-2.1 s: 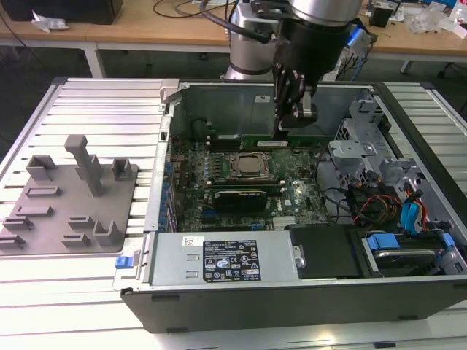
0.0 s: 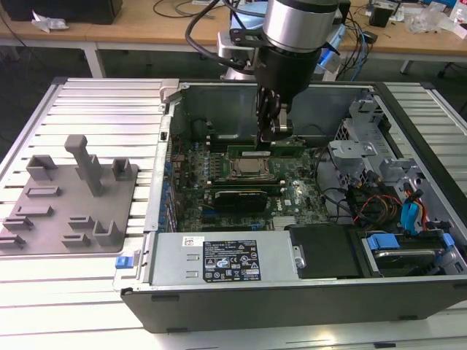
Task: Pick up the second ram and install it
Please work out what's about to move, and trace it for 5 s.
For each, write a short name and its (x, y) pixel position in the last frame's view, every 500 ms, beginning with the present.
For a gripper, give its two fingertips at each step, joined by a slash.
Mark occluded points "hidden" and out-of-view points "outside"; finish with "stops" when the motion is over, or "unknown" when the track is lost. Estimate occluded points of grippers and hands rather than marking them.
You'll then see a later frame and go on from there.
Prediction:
green RAM stick: (267, 152) (264, 157) (261, 160) (259, 162) (258, 163) (258, 163) (258, 163) (258, 165) (257, 168) (256, 171) (255, 171)
gripper: (258, 159)/(258, 159) (256, 164)/(256, 164) (253, 167)/(253, 167) (249, 169)/(249, 169) (249, 169)/(249, 169) (249, 169)/(249, 169) (249, 169)/(249, 169) (249, 171)/(249, 171) (248, 175)/(248, 175) stops

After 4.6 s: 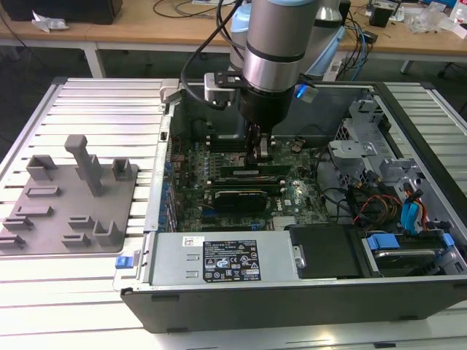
green RAM stick: (255, 171) (255, 171) (255, 171) (253, 173) (250, 175) (249, 176) stops
gripper: (247, 178)/(247, 178) (247, 178)/(247, 178) (246, 178)/(246, 178) (245, 179)/(245, 179) (242, 181)/(242, 181) (241, 182)/(241, 182) stops

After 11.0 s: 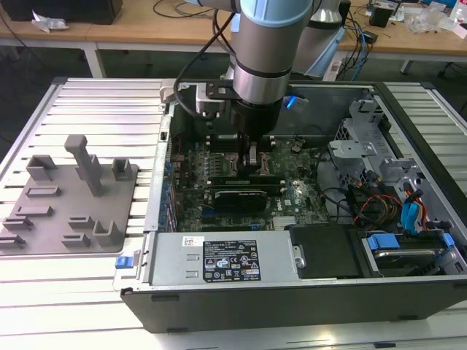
gripper: (239, 180)/(240, 185) (241, 179)/(242, 184) (242, 179)/(243, 184) (243, 181)/(243, 181) (246, 181)/(246, 181) (246, 180)/(246, 180) (246, 180)/(246, 180) (247, 180)/(247, 180) (260, 180)/(260, 180) (272, 180)/(272, 180) (275, 182)/(275, 182)

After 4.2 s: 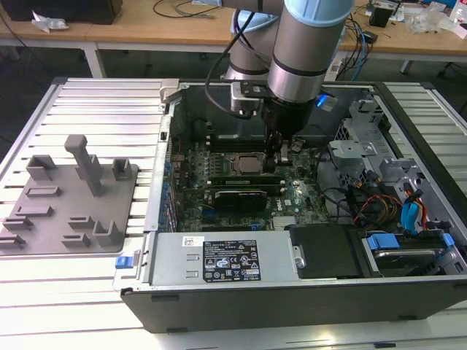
gripper: (265, 180)/(265, 180) (275, 180)/(275, 180) (275, 182)/(275, 182) (275, 184)/(275, 184) (275, 185)/(275, 185) (274, 186)/(274, 186) (275, 184)/(275, 184) (276, 178)/(276, 178) (277, 175)/(277, 175) (271, 176)/(271, 176) (264, 176)/(264, 176)

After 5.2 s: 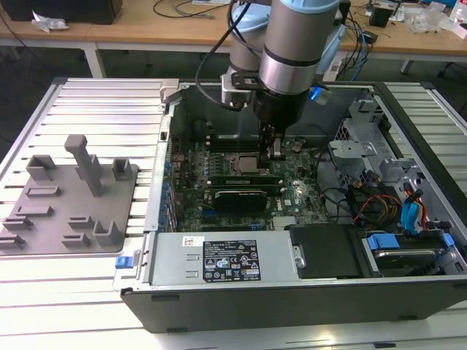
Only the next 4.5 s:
gripper: (261, 176)/(261, 176) (250, 177)/(250, 177) (237, 178)/(237, 178) (230, 182)/(230, 182) (228, 185)/(228, 185) stops

